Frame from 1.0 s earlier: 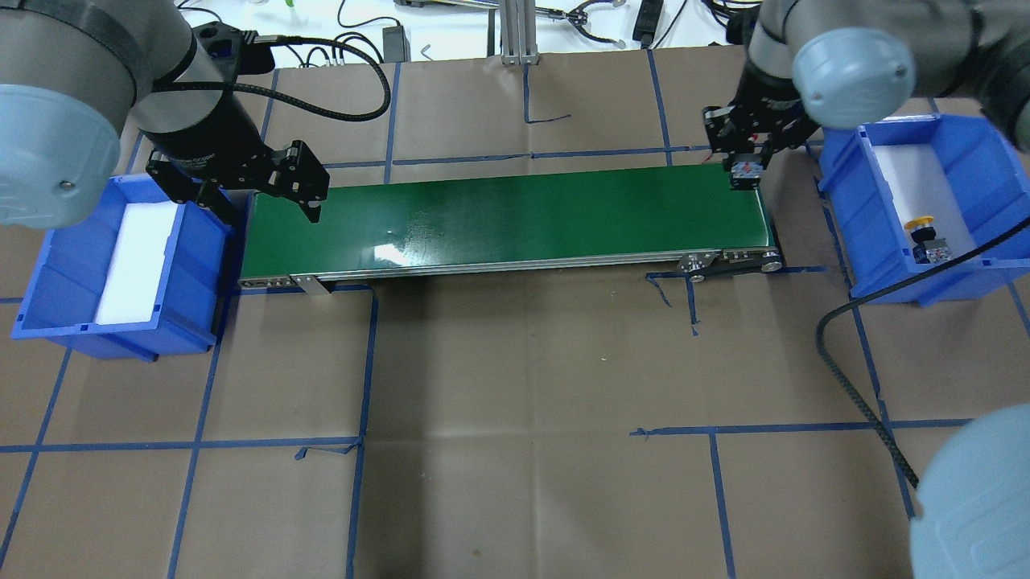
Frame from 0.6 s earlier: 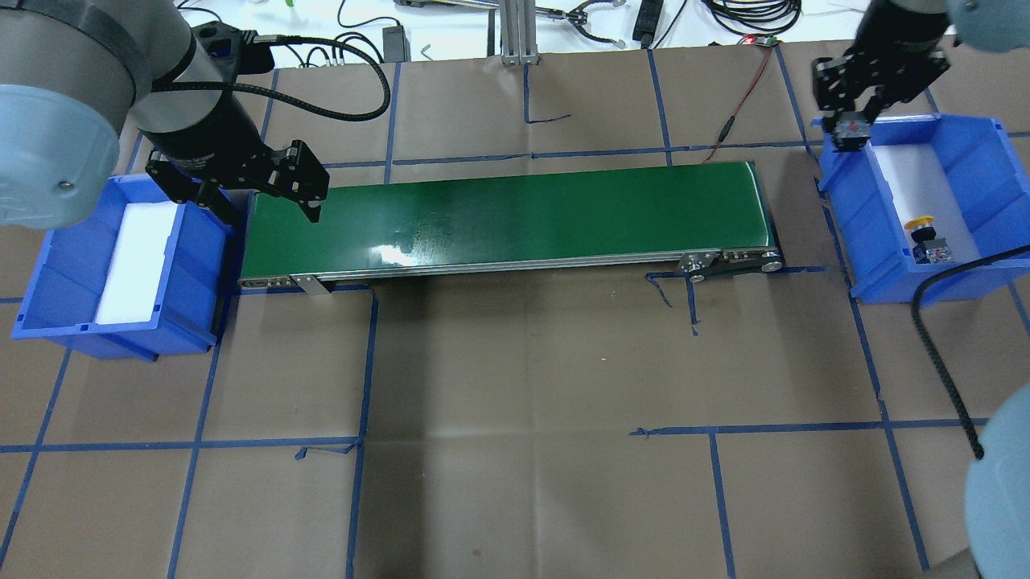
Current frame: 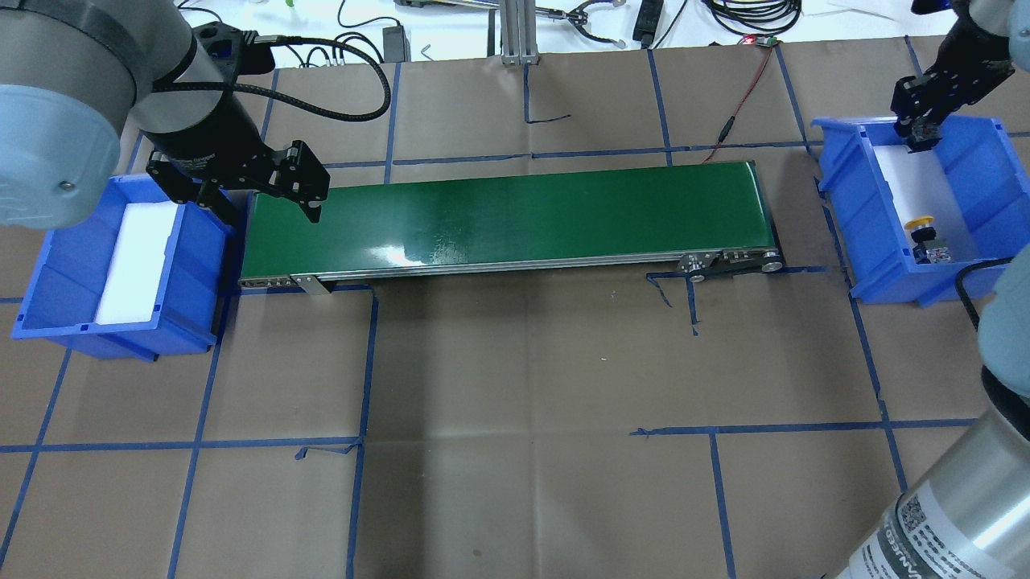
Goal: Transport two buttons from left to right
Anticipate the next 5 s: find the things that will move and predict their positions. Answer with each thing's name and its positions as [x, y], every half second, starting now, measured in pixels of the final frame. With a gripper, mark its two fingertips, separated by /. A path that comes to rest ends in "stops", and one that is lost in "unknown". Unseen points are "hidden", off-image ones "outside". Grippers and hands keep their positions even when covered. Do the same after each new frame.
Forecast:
red-capped push button: [921, 130] [911, 148] [908, 169] [903, 174] stops
robot's right gripper: [904, 127]/[932, 121] [894, 148]/[919, 142] [893, 169]/[918, 164] [893, 182]/[919, 177] [894, 168]/[949, 158] [939, 111]/[1009, 96] [886, 69]/[974, 60] [695, 98]/[781, 84] [650, 158]/[735, 143] [669, 175]/[760, 160] [683, 217]/[774, 201]

